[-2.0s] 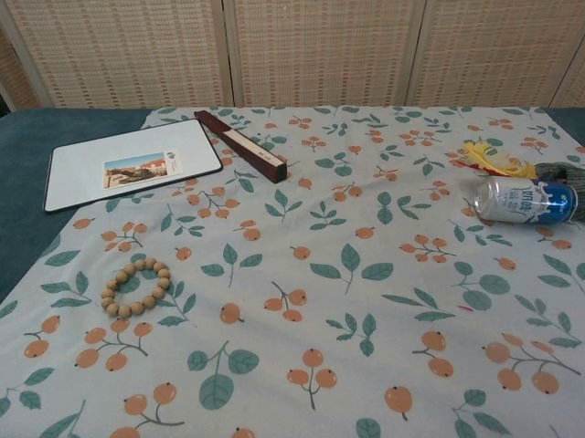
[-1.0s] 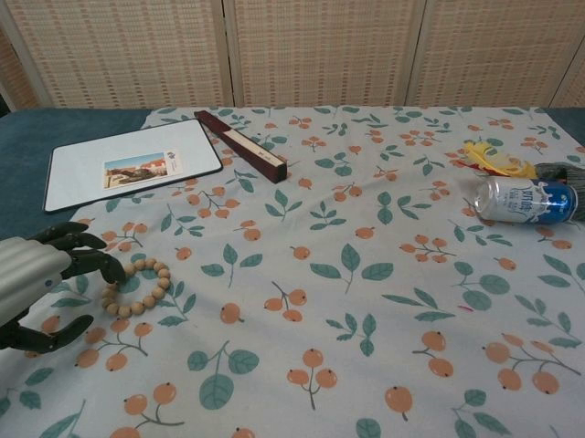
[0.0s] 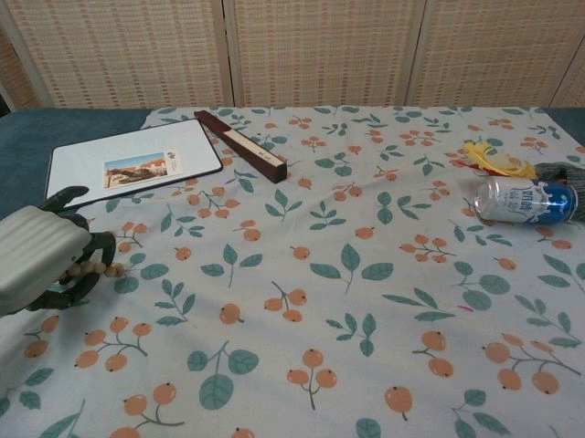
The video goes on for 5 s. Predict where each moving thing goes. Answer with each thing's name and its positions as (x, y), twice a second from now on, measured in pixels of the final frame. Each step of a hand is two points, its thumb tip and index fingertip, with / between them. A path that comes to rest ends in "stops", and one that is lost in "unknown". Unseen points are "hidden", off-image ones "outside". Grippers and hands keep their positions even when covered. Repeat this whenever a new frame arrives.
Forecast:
wooden bead bracelet: (90, 269) (38, 159) (0, 140) (26, 115) (25, 80) (31, 113) (39, 153) (33, 151) (44, 157) (48, 157) (48, 162)
left robot hand: (96, 276)/(106, 265) (37, 162)/(51, 137) outside (20, 104)/(26, 91) (15, 71)/(9, 44) (33, 93)/(51, 81) (34, 120)/(62, 122) (25, 117)/(67, 120) (13, 126)/(74, 126) (28, 123)/(78, 126) (45, 122)/(80, 130)

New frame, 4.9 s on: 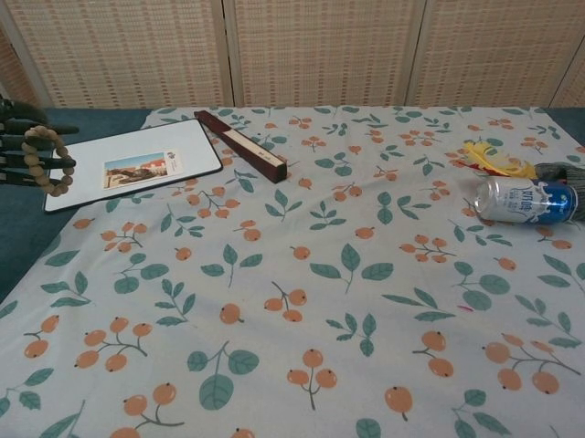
wooden bead bracelet: (48, 162) (48, 162) (52, 161) (61, 165) (62, 165) (58, 162) (61, 162) (72, 163) (88, 166) (98, 163) (99, 156)
left robot hand: (46, 120)/(79, 130) (40, 128)/(86, 130) (43, 133)/(96, 132) (59, 138)/(101, 134) (67, 132)/(100, 132) (60, 125)/(98, 129) (51, 129)/(97, 127) (59, 134)/(110, 129) (71, 141)/(129, 135) (78, 140)/(124, 132) (82, 133)/(103, 123)

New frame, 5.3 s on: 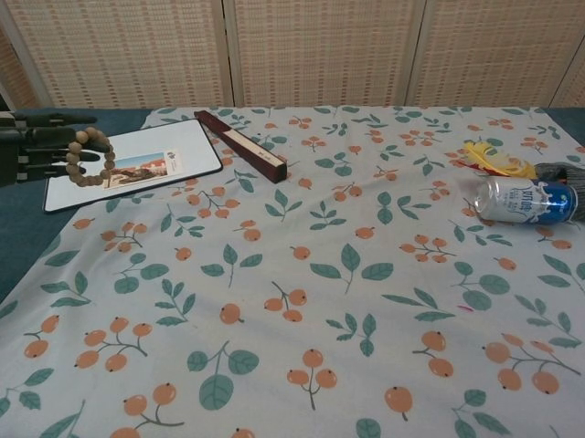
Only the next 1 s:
wooden bead bracelet: (90, 157) (99, 230) (156, 310)
left robot hand: (78, 136)/(96, 120) (84, 227)/(101, 176) (90, 353)/(133, 265)

